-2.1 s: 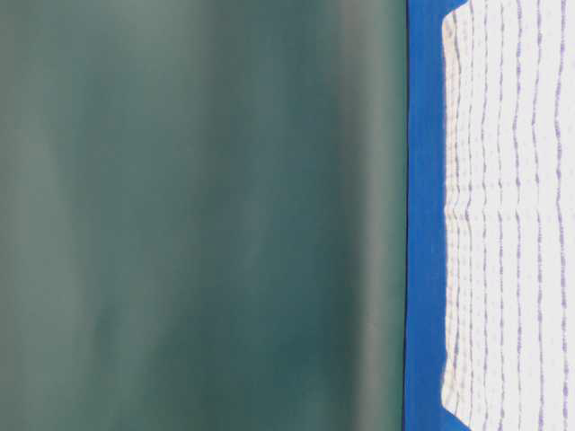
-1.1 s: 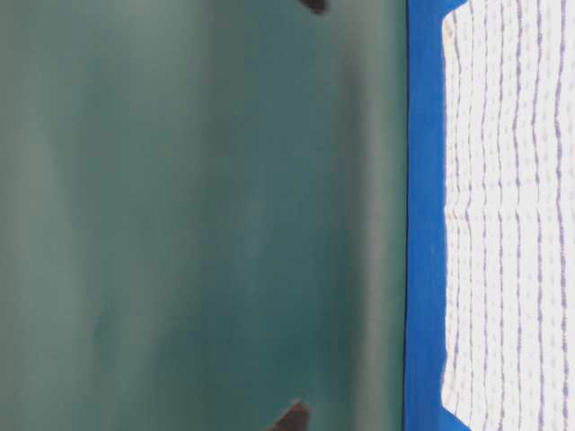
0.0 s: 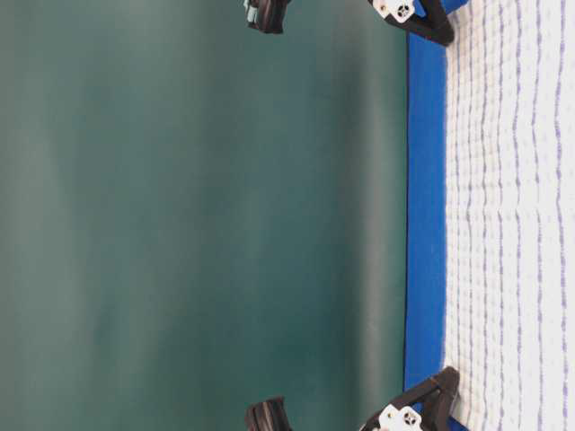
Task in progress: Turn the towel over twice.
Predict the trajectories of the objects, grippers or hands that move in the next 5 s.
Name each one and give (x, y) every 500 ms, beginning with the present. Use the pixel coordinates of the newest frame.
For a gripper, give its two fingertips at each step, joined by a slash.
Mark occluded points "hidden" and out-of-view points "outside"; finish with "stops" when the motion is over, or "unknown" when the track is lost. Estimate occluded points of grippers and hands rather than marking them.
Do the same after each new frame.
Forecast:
blue-striped white towel: (513, 215) (493, 218) (474, 220) (397, 220) (344, 218) (333, 215) (398, 212) (493, 208) (514, 215) (520, 217) (520, 217)
left gripper: (456, 374)/(452, 369) (405, 371)/(401, 367) (355, 369)/(350, 364) (267, 366)/(262, 361) (209, 371)/(203, 366) (202, 388)/(195, 383) (288, 425)/(281, 419) outside outside outside outside
right gripper: (453, 38)/(448, 44) (412, 44)/(407, 50) (371, 51)/(366, 56) (272, 57)/(267, 63) (203, 50)/(198, 55) (185, 33)/(180, 38) (246, 19)/(241, 25) outside outside outside outside

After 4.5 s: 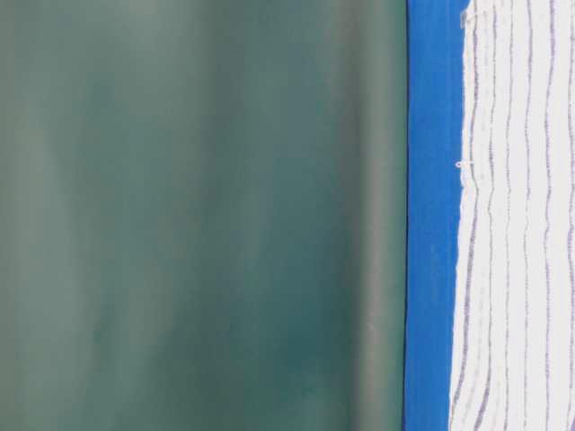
blue-striped white towel: (520, 217) (520, 217) (520, 217) (520, 217) (520, 217) (520, 217) (520, 217) (513, 220) (434, 223) (369, 222) (305, 218)
left gripper: outside outside outside outside (361, 418)/(335, 412) (456, 390)/(420, 391) (473, 397)/(469, 390) (437, 386)/(434, 381) (330, 374)/(325, 369) (247, 356)/(242, 351) (182, 362)/(176, 356)
right gripper: outside outside outside outside (364, 10)/(357, 17) (462, 33)/(456, 42) (472, 39)/(468, 46) (455, 35)/(451, 42) (343, 56)/(338, 62) (256, 75)/(251, 81) (190, 66)/(184, 72)

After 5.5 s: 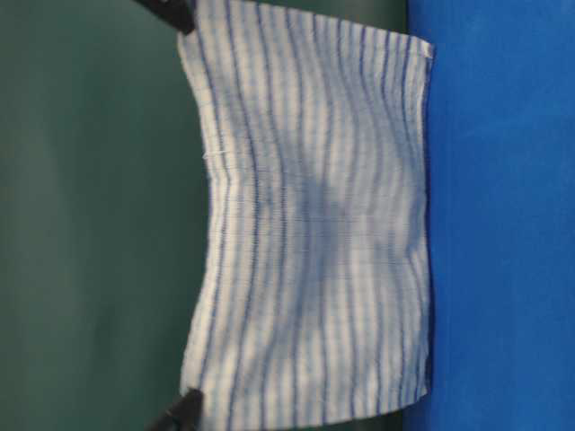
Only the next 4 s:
blue-striped white towel: (314, 217) (391, 213) (468, 212) (505, 215) (514, 218) stops

